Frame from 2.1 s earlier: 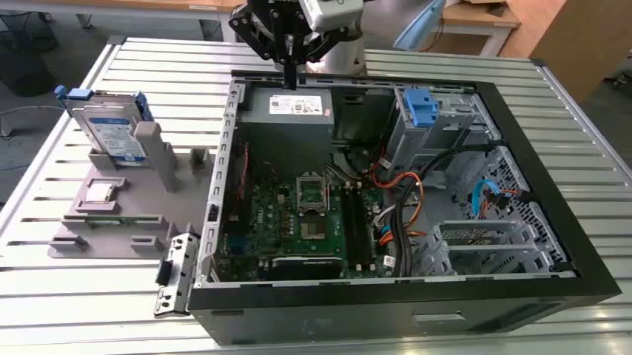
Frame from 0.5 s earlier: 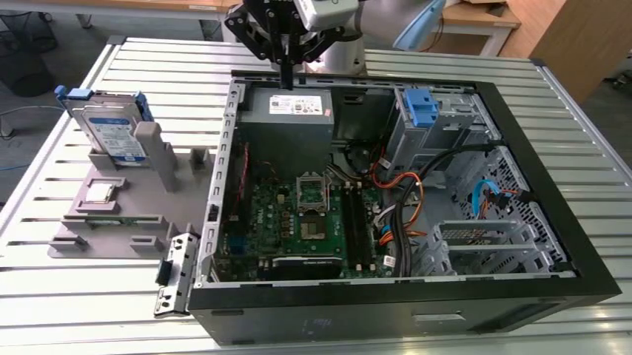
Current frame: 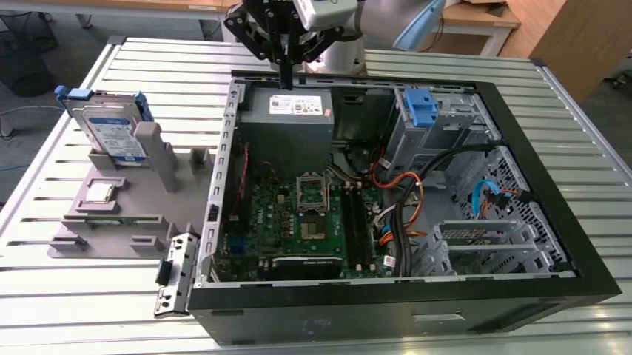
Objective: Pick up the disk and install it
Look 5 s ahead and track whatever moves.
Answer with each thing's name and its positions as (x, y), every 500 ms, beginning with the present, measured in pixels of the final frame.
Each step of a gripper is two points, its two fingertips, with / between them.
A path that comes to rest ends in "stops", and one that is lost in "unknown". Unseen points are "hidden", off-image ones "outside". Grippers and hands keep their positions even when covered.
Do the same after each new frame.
gripper: (288, 86)/(288, 86) (288, 86)/(288, 86) (284, 86)/(284, 86) (277, 86)/(277, 86) (266, 86)/(265, 86) (261, 85)/(260, 85) (258, 85)/(258, 85) (250, 85)/(250, 85) (240, 85)/(240, 85) (230, 85)/(229, 85) (218, 84)/(218, 84)

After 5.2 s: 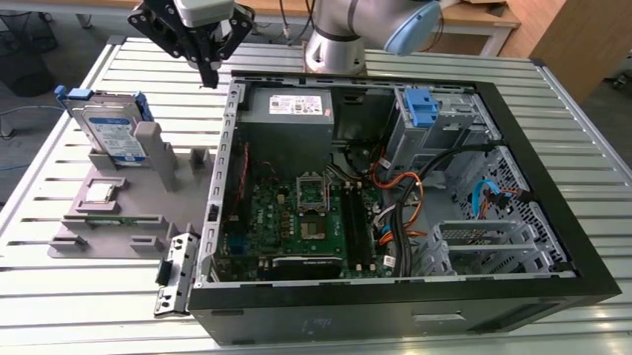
gripper: (214, 84)/(214, 84) (213, 84)/(213, 84) (213, 84)/(212, 84) (209, 84)/(208, 84) (199, 84)/(199, 84) (188, 84)/(188, 84) (182, 85)/(182, 85) (180, 85)/(180, 85) stops

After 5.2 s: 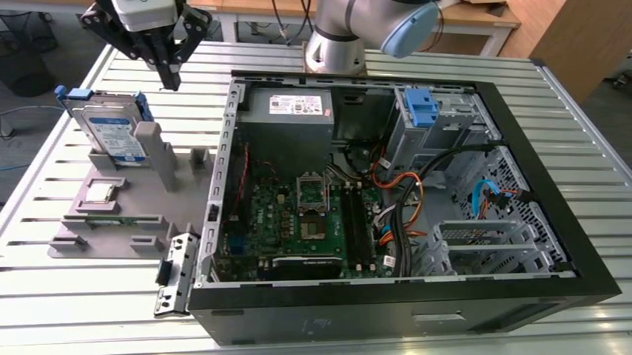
gripper: (175, 86)/(175, 86) (174, 87)/(174, 87) (173, 87)/(173, 87) (169, 86)/(169, 86) (164, 85)/(164, 85) (159, 85)/(158, 85) (154, 84)/(154, 84) (151, 85)/(151, 85) (147, 85)/(146, 85) (143, 84)/(143, 84) (138, 84)/(138, 84)

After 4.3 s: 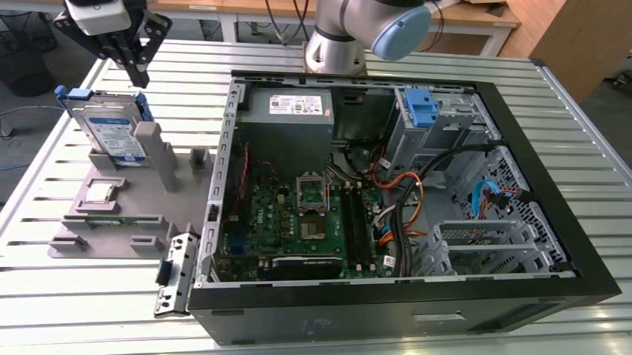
gripper: (144, 84)/(144, 84) (140, 84)/(140, 84) (135, 84)/(135, 84) (128, 84)/(128, 84) (122, 84)/(122, 84) (116, 84)/(116, 84) (109, 84)/(109, 84) (106, 84)/(106, 84) stops

